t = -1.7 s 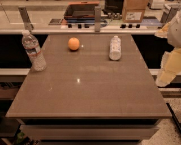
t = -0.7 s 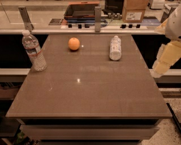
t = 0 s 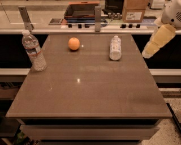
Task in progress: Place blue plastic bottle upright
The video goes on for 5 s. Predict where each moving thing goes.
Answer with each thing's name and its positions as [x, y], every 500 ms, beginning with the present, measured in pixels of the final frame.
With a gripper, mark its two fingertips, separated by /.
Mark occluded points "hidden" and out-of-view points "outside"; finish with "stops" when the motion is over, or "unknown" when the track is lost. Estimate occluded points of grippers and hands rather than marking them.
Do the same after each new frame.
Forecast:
robot gripper with yellow fingers: [145, 56]/[154, 23] [136, 46]/[157, 22] [131, 43]/[159, 24] [127, 42]/[162, 27] [124, 42]/[164, 30] [122, 37]/[163, 30] [118, 32]/[161, 29] [114, 28]/[157, 28] [109, 27]/[149, 28] [109, 30]/[149, 34] [110, 33]/[148, 41]

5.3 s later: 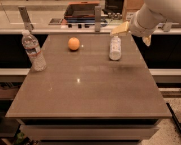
robot gripper with yellow fingers: [111, 35]/[148, 45] [111, 33]/[148, 41] [107, 34]/[144, 40] [104, 36]/[140, 41] [102, 39]/[137, 43] [101, 41]/[136, 43] [100, 43]/[135, 44] [99, 43]/[133, 44] [97, 44]/[131, 45] [99, 46]/[127, 47] [105, 48]/[120, 49]

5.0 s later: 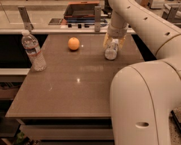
clear plastic bottle with blue and white label: [113, 48] [113, 48] [113, 48] [114, 48] [116, 46] [120, 41] [123, 36] [123, 30] [123, 25] [123, 24] [123, 23]
robot gripper with yellow fingers: [105, 48]/[120, 49] [105, 49]/[119, 49] [106, 50]/[119, 49] [107, 49]/[120, 48] [109, 47]/[123, 47] [112, 43]/[126, 43] [115, 36]/[130, 37] [116, 31]/[130, 32] [116, 28]/[130, 29] [115, 27]/[129, 28] [116, 27]/[129, 27]

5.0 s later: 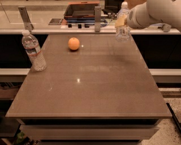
clear plastic bottle with blue and white label: [123, 23] [123, 21] [124, 18] [126, 16] [127, 16] [127, 15] [127, 14] [126, 15] [126, 16] stops
robot gripper with yellow fingers: [116, 27]/[129, 27] [115, 25]/[128, 25] [115, 22]/[128, 22] [117, 20]/[130, 20] [119, 19]/[131, 19] [118, 19]/[130, 18] [118, 19]/[130, 18] [118, 19]/[129, 18] [117, 20]/[128, 18] stops

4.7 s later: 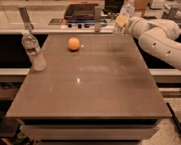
clear plastic bottle with blue and white label: [124, 18] [125, 17] [125, 16] [130, 16] [132, 16] [131, 18] [126, 23] [123, 29] [120, 36] [117, 40] [117, 40]
robot gripper with yellow fingers: [117, 21]/[127, 19] [117, 20]/[127, 18] [117, 19]/[128, 18] [122, 19]/[132, 18] [124, 20]/[134, 18] [124, 22]/[133, 20] [119, 27]/[128, 25] [117, 33]/[126, 31] [113, 39]/[123, 37] [111, 43]/[121, 41] [110, 43]/[120, 42]

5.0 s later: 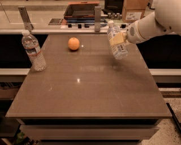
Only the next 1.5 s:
clear plastic bottle with blue and white label: [117, 40] [116, 42] [118, 48] [120, 53]
robot gripper with yellow fingers: [110, 43]/[120, 42] [109, 44]/[121, 42] [105, 43]/[123, 41] [102, 42]/[126, 40]

